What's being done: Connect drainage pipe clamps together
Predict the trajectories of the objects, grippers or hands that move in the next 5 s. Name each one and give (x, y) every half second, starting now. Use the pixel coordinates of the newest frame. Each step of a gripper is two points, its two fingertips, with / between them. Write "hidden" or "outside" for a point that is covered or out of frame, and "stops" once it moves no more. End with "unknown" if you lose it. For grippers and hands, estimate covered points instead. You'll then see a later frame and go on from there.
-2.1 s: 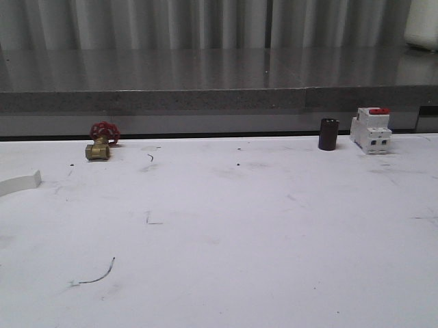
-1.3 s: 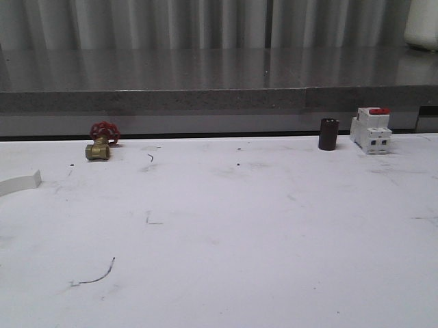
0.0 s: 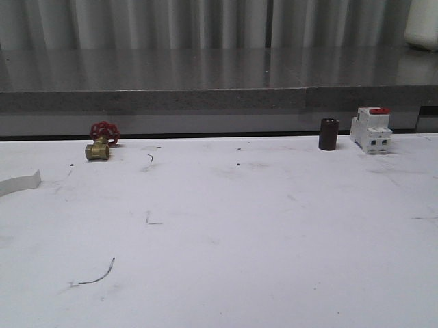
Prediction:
white half-ring pipe clamp: (12, 189) (12, 189) (12, 189) (12, 189) (12, 189) (12, 189) (13, 189) (17, 192) (40, 159) (130, 148) (152, 166)
robot's left gripper: outside outside outside outside outside outside outside outside (8, 163)/(17, 163) (104, 156)/(114, 156) (127, 182)/(137, 180)

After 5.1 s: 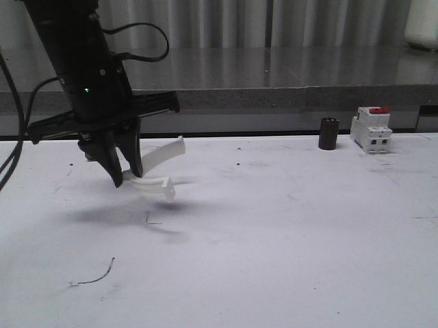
white half-ring pipe clamp: (153, 169) (153, 189) (153, 194) (157, 203) stops
robot's left gripper: (127, 188)/(138, 186) (127, 205)/(137, 203) (126, 210)/(137, 208) (120, 215)/(151, 208) (119, 139)/(158, 134) (32, 55)/(38, 54) outside outside stops

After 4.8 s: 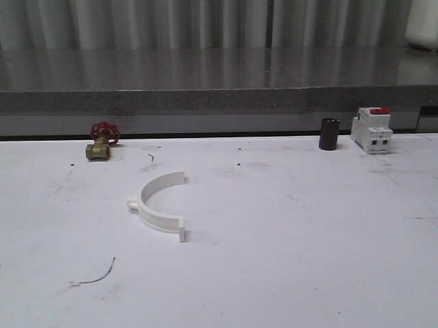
white half-ring pipe clamp: hidden hidden hidden hidden hidden hidden (429, 108) (342, 114) (248, 155) (228, 181) (222, 190)
robot's right gripper: outside outside outside outside outside outside outside (360, 118)/(378, 118) (259, 157)/(277, 157) (241, 185)/(258, 186) (236, 194)/(252, 196)

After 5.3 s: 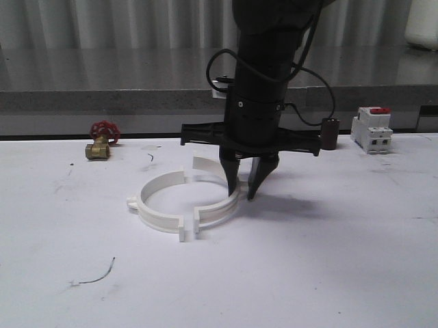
white half-ring pipe clamp: (220, 191) (218, 191) (215, 191) (215, 197) (214, 202) stops
robot's right gripper: (235, 194)/(251, 195) (232, 193)/(249, 195) (230, 196)/(246, 198) (229, 198)/(245, 200) (226, 198)/(248, 201) (217, 194)/(254, 201) (231, 119)/(258, 123) (362, 37)/(362, 37) outside outside outside

